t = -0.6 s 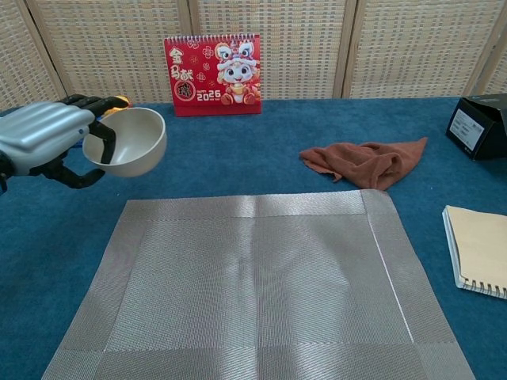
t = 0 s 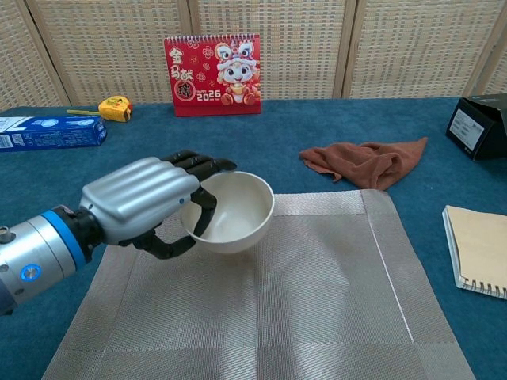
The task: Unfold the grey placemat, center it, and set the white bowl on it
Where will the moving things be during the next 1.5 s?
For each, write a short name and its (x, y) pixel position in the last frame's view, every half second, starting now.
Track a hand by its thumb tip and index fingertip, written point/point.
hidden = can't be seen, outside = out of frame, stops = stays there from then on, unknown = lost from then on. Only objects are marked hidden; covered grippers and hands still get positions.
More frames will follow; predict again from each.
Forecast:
white bowl: (227, 212) (248, 251) (255, 260) (255, 260)
left robot hand: (193, 240)/(197, 233) (206, 280)/(221, 259) (175, 278)/(226, 197) (86, 213)/(121, 126)

